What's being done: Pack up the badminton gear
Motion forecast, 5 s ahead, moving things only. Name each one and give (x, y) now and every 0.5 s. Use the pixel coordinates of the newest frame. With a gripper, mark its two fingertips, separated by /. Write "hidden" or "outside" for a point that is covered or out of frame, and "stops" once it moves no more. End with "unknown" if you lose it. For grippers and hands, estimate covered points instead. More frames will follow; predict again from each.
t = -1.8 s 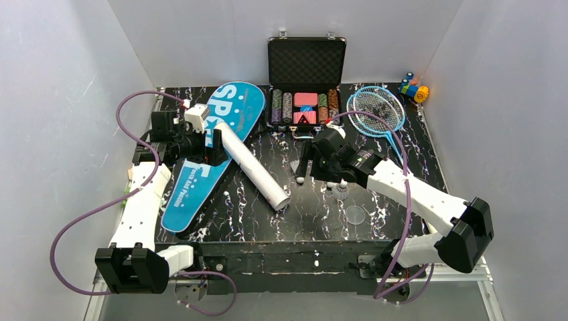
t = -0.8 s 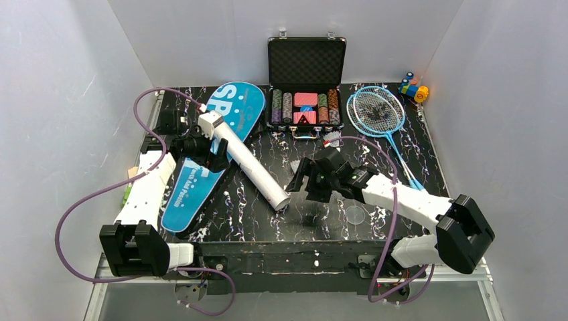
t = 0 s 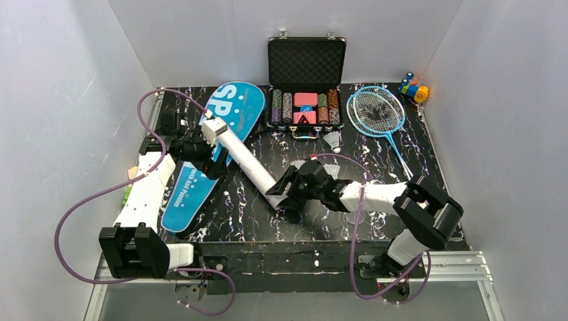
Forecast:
white shuttlecock tube: (252, 167) (250, 162) (257, 163) (267, 166) (263, 179) (260, 184) (260, 182) (252, 184) (244, 183) (240, 182) (240, 181)
robot's left gripper: (213, 157)/(228, 172) (211, 159)/(227, 175) (219, 152)/(229, 179) (243, 160)/(243, 191) (257, 163)/(255, 191) (265, 172)/(261, 199) (266, 177)/(264, 191) (250, 172)/(250, 188) (237, 179)/(241, 195) stops
robot's right gripper: (268, 191)/(280, 203) (275, 185)/(276, 186) (281, 170)/(281, 170) (294, 181)/(295, 181) (286, 192)/(286, 192) (285, 195)/(285, 195) (289, 190)/(289, 190) (314, 149)/(329, 145) (309, 110)/(327, 118) (297, 139)/(315, 147) (295, 154)/(310, 160)

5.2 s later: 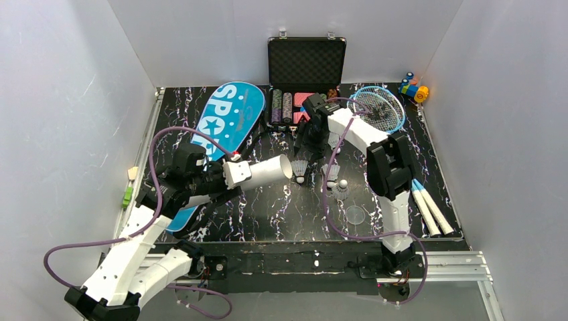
white shuttlecock: (299, 170) (300, 175) (300, 169) (300, 160) (302, 154) (305, 149) (301, 147) (289, 154) (284, 156) hidden hidden
robot's right gripper: (295, 155)/(310, 161) (301, 164)/(308, 167) (306, 165)/(306, 165) (321, 141)/(321, 141) (309, 142)/(309, 142) (309, 137)/(309, 137) (308, 137)/(308, 137) (290, 144)/(294, 146) (291, 151)/(300, 153) (278, 157)/(287, 158) (296, 144)/(313, 146)

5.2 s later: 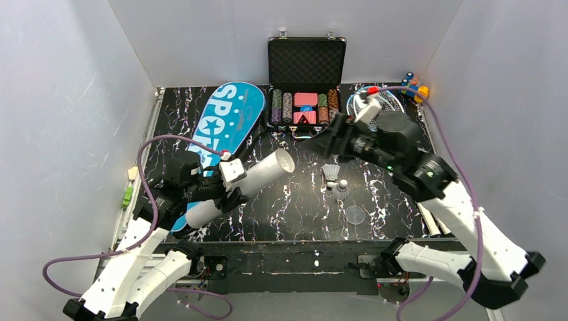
white shuttlecock: (330, 175) (330, 175) (330, 175) (330, 175) (330, 177) (330, 180) (329, 169) (326, 140) (297, 142) (288, 151) (284, 159)
robot's right gripper: (303, 142)/(319, 144) (324, 158)/(345, 165) (318, 150)/(334, 151) (321, 163)/(336, 163) (323, 167)/(331, 167) (325, 170)/(330, 170) (323, 168)/(323, 168) (324, 127)/(324, 127) (297, 131)/(297, 131) (289, 142)/(289, 142) (291, 149)/(299, 149)

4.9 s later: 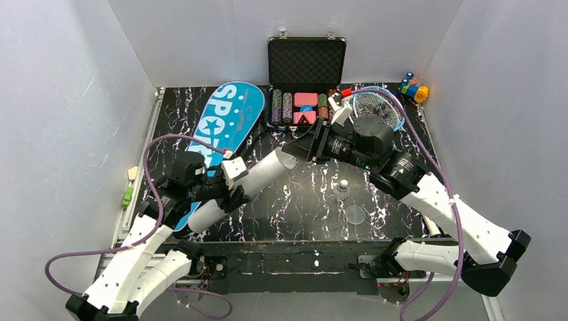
robot's right gripper: (283, 147)/(290, 147) (296, 146)/(305, 147) (292, 156)/(301, 157) (301, 154)/(312, 154) (288, 167)/(301, 166) (272, 176)/(285, 175) (314, 133)/(330, 137) (322, 116)/(340, 125) (324, 119)/(341, 127) (330, 127)/(346, 135) (333, 142)/(345, 148)

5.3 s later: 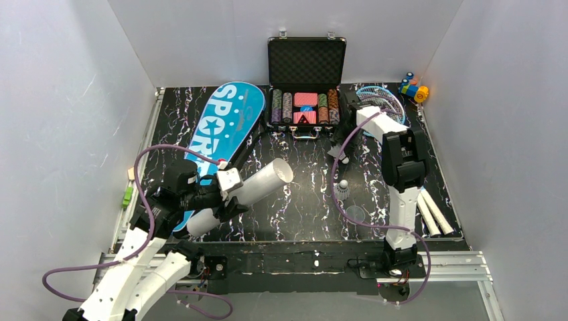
white shuttlecock: (338, 154) (332, 154) (326, 139) (305, 140) (303, 144) (290, 159) (281, 167) hidden hidden hidden hidden
robot's right gripper: (335, 148)/(346, 153) (341, 144)/(342, 144) (340, 140)/(340, 140) (321, 127)/(321, 127) (311, 133)/(311, 133) (305, 142)/(305, 142) (289, 154)/(293, 155) (290, 163)/(298, 164) (272, 172)/(283, 173) (310, 144)/(323, 147) (335, 182)/(352, 188)

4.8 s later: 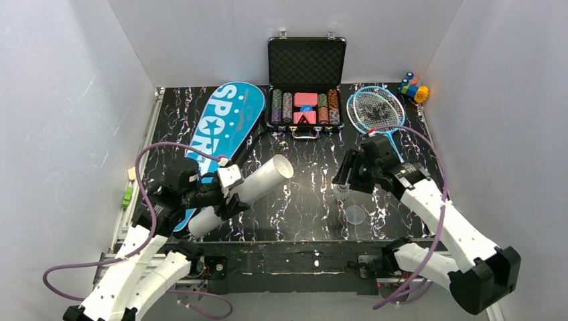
white shuttlecock: (342, 189) (342, 189) (331, 186) (310, 180) (296, 188) (300, 184) (300, 184) (300, 184) hidden (300, 174) (326, 162)
robot's right gripper: (333, 180)/(350, 186) (339, 181)/(353, 185) (340, 182)/(348, 184) (321, 172)/(327, 174) (302, 183)/(306, 187) (308, 169)/(319, 177) (306, 170)/(326, 174) (297, 184)/(316, 180) (304, 179)/(306, 178) (314, 166)/(314, 166) (333, 164)/(333, 164)

